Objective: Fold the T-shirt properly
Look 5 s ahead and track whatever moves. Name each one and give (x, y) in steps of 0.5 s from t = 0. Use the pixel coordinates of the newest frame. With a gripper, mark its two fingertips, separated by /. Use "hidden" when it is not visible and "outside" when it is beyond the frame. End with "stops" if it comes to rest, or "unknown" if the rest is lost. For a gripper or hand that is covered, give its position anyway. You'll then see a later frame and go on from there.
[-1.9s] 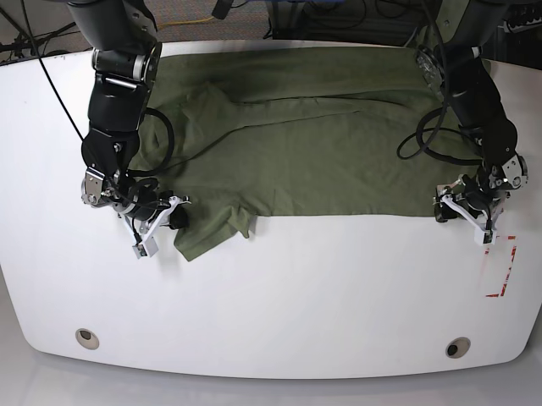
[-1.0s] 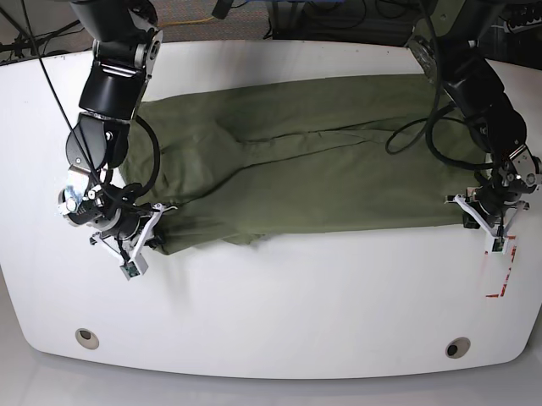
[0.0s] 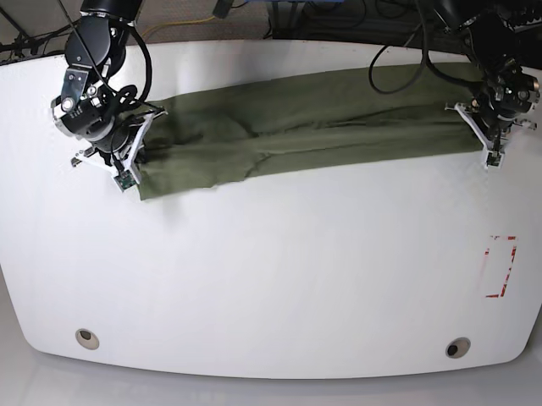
olive green T-shirt: (305, 127) (304, 122) (304, 119) (308, 124) (300, 138) (302, 138) (302, 138) (302, 138) (302, 138) (296, 137) (267, 138)
robot's left gripper: (482, 143)/(481, 143) (495, 126)/(469, 120) (499, 132)/(471, 128) (480, 110)/(457, 108) (465, 151)/(442, 145) (489, 169)/(457, 167) (504, 141)/(476, 145) (486, 152)/(462, 154) (470, 153)/(468, 153) (451, 156)/(449, 156) (365, 160)/(364, 159)
robot's right gripper: (145, 163)/(144, 164) (153, 139)/(126, 152) (179, 154)/(154, 166) (196, 147)/(182, 151) (171, 150)/(158, 154) (175, 147)/(162, 151) (177, 148)/(164, 151) (178, 148)/(164, 151) (178, 148)/(165, 151) (182, 148)/(169, 152) (183, 148)/(170, 151)

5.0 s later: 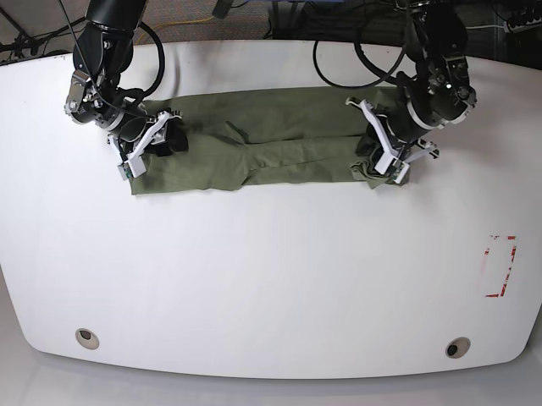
olive green T-shirt: (267, 138) (263, 138) (261, 138) (261, 138) (261, 138) (260, 137) (259, 136) (248, 141) (265, 143) (290, 141) (296, 142)
robot's left gripper: (365, 160)/(364, 159) (324, 168)/(322, 167) (298, 167)/(282, 154) (306, 168)/(291, 152) (384, 146)/(368, 137) (373, 137)/(372, 136) (373, 137)/(372, 137) (364, 136)/(362, 135) (346, 140)/(345, 139) stops
robot's right gripper: (183, 148)/(170, 151) (183, 148)/(170, 151) (183, 148)/(170, 152) (182, 148)/(168, 151) (147, 176)/(119, 179) (127, 164)/(106, 158) (167, 153)/(155, 152) (147, 165)/(145, 165) (204, 172)/(202, 174) (283, 158)/(281, 160) (313, 149)/(302, 159)

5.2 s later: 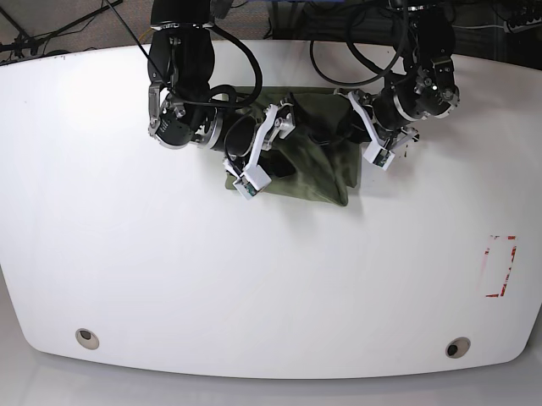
olive green T-shirt: (296, 142) (305, 146) (305, 146) (305, 146) (305, 146) (305, 146) (305, 146) (305, 146) (305, 146) (307, 147) (310, 148)
robot's left gripper: (353, 146)/(343, 141) (411, 173)/(398, 170) (493, 147)/(481, 145) (504, 124)/(492, 123) (500, 122)/(488, 121) (499, 122)/(487, 121) (499, 122)/(487, 121) (493, 124)/(481, 123) stops
robot's right gripper: (325, 145)/(293, 172) (314, 128)/(286, 159) (314, 107)/(295, 133) (357, 94)/(344, 128) (352, 103)/(342, 126) (350, 110)/(339, 132) (328, 114)/(315, 139) (339, 110)/(328, 130) (340, 122)/(338, 126) (367, 142)/(365, 145) (386, 133)/(371, 158)

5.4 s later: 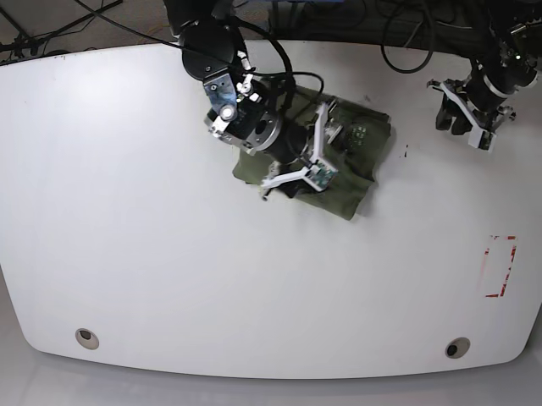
olive green T-shirt: (312, 149) (312, 146) (307, 148) (340, 145) (383, 141) (404, 140) (421, 140) (432, 146) (484, 151) (524, 140) (533, 138)
robot's left gripper: (459, 137)/(447, 133) (375, 162)/(362, 153) (362, 157)/(351, 150) (376, 195)/(366, 188) (404, 224)/(392, 216) (410, 182)/(397, 175) (431, 161)/(406, 160) (434, 144)/(413, 144) (497, 153)/(477, 150) outside/(525, 137) (532, 184)/(511, 175)
robot's right gripper: (358, 160)/(337, 186) (268, 188)/(256, 199) (250, 178)/(239, 188) (256, 152)/(246, 162) (332, 116)/(323, 128) (365, 110)/(357, 123) (330, 137)/(321, 149) (297, 160)/(286, 171) (276, 164)/(264, 174) (267, 163)/(256, 173) (257, 176)/(245, 186)

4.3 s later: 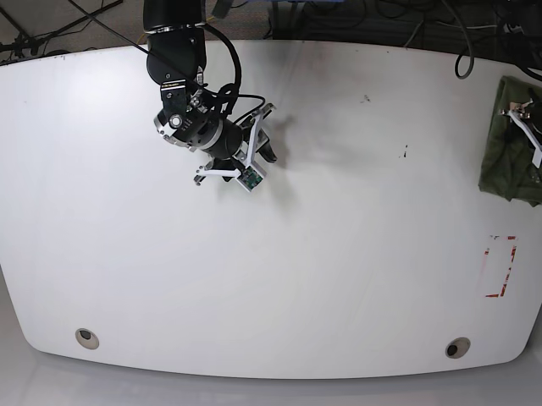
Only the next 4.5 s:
olive green T-shirt: (520, 141) (530, 139) (536, 136) stops
robot's left gripper: (526, 146)/(507, 141) outside/(528, 155) (484, 197)/(461, 190) (418, 158)/(398, 153) (383, 70)/(365, 64) (384, 17)/(368, 13) outside outside (383, 0)/(370, 0) (382, 8)/(369, 7)
robot's right gripper: (270, 164)/(259, 174) (265, 165)/(254, 175) (236, 194)/(223, 203) (189, 165)/(176, 171) (174, 90)/(161, 95) (175, 24)/(162, 28) outside/(178, 1) outside (196, 17)/(186, 16) (196, 15)/(185, 15)

